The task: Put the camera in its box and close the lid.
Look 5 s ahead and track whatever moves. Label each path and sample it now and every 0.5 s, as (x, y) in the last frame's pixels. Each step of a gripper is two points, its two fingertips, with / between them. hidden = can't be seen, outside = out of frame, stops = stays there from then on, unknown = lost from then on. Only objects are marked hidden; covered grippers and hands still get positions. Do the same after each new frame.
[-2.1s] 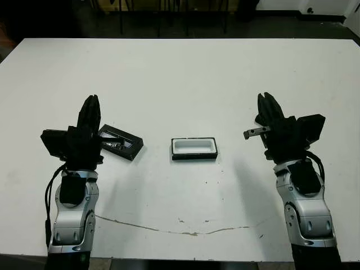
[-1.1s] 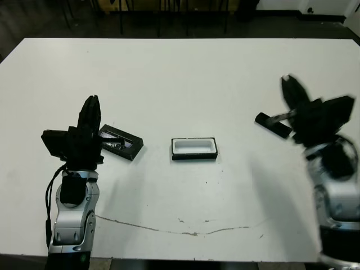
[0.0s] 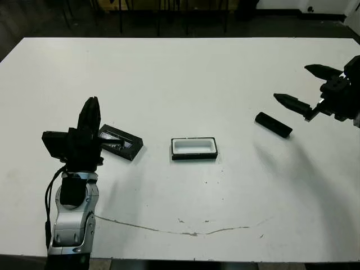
right gripper: (273, 94)/(304, 67) (268, 105)/(294, 80) (264, 116)/(285, 93) (263, 122)/(283, 101) (260, 128)/(281, 109) (257, 134)/(278, 117) (258, 135)/(279, 118) (259, 135)/(281, 119) (260, 135)/(282, 121) (266, 131)/(280, 120) (268, 131)/(277, 123)

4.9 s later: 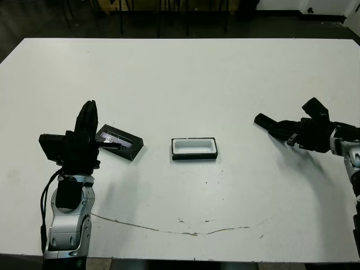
small black camera: (272, 126) (269, 116) (248, 104) (204, 118) (195, 128) (199, 137) (200, 143) (195, 145) stops
right gripper: (268, 131)/(277, 123) (265, 121)/(274, 113) (245, 111)/(252, 102) (206, 125)/(208, 112) (197, 135)/(198, 119) (201, 143)/(201, 128) (199, 148)/(202, 134) (195, 150)/(196, 135) (194, 148)/(195, 130) (198, 144)/(197, 120) (201, 141)/(199, 110)

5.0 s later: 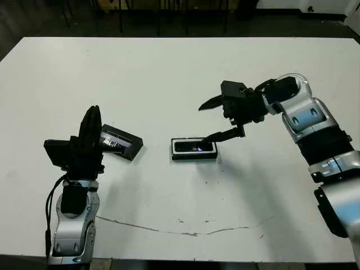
black box lid: (118, 142) (118, 142) (118, 142) (118, 142) (118, 142) (118, 142) (117, 143) (117, 146) (115, 153) (114, 161) (116, 169)
left gripper: (93, 106)/(97, 106) (87, 103)/(92, 103) (72, 82)/(77, 83) (89, 74)/(93, 77) (114, 107)/(117, 110) (110, 116)/(112, 119) (107, 122)/(108, 124) (105, 128)/(107, 131) (101, 138)/(102, 141) (96, 149)/(96, 153) (100, 161)/(100, 165)
right gripper: (201, 141)/(199, 110) (215, 115)/(232, 88) (230, 101)/(247, 85) (240, 97)/(245, 91) (241, 93)/(245, 89) (239, 96)/(243, 92) (238, 98)/(241, 94) (238, 99)/(242, 95) (238, 101)/(242, 97) stops

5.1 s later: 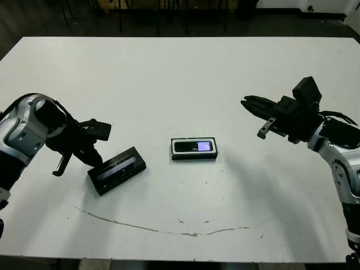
black box lid: (116, 171) (117, 172) (118, 173) (119, 174) (119, 174) (119, 174) (119, 174) (119, 174) (119, 174) (119, 174) (124, 177)
left gripper: (101, 164)/(101, 168) (91, 142)/(92, 145) (81, 120)/(83, 123) (79, 107)/(85, 113) (111, 129)/(129, 151) (112, 140)/(139, 177) (109, 148)/(133, 184) (109, 153)/(133, 188) (109, 158)/(133, 191) (110, 161)/(132, 190) (115, 168)/(130, 190)

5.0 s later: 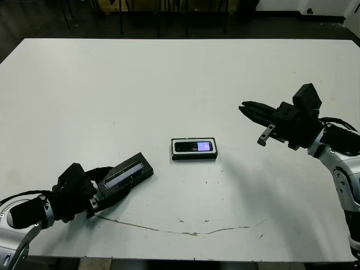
black box lid: (124, 177) (125, 164) (144, 139) (160, 128) (171, 139) (172, 143) (179, 143) (185, 143) (191, 144) (197, 145) (199, 145)
left gripper: (115, 168)/(130, 190) (115, 156)/(130, 176) (135, 128)/(145, 151) (152, 117)/(159, 141) (163, 130)/(170, 151) (164, 136)/(170, 158) (170, 136)/(176, 159) (176, 135)/(181, 159) (182, 135)/(186, 160) (188, 135)/(192, 160) (190, 136)/(194, 160)
right gripper: (238, 107)/(242, 103) (238, 108)/(242, 104) (240, 107)/(243, 103) (241, 105)/(245, 101) (245, 101)/(248, 98) (245, 100)/(249, 96) (245, 102)/(249, 98) (246, 100)/(249, 96) (247, 99)/(250, 95) stops

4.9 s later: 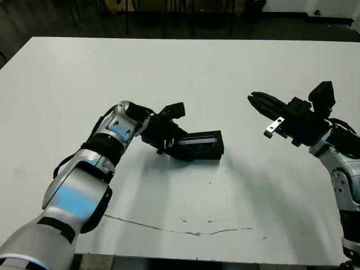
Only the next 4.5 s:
left gripper: (190, 136)/(194, 160) (191, 137)/(195, 161) (194, 134)/(195, 164) (189, 133)/(190, 165) (153, 136)/(153, 171) (133, 98)/(146, 122) (166, 91)/(179, 97) (189, 117)/(194, 117) (190, 126)/(195, 126) (163, 110)/(168, 109)
right gripper: (247, 97)/(251, 93) (247, 97)/(250, 93) (246, 96)/(250, 92) (246, 99)/(250, 95) (246, 100)/(250, 96) (246, 97)/(250, 93) (251, 94)/(255, 92) (257, 94)/(262, 92) (258, 93)/(263, 91) (256, 94)/(261, 92)

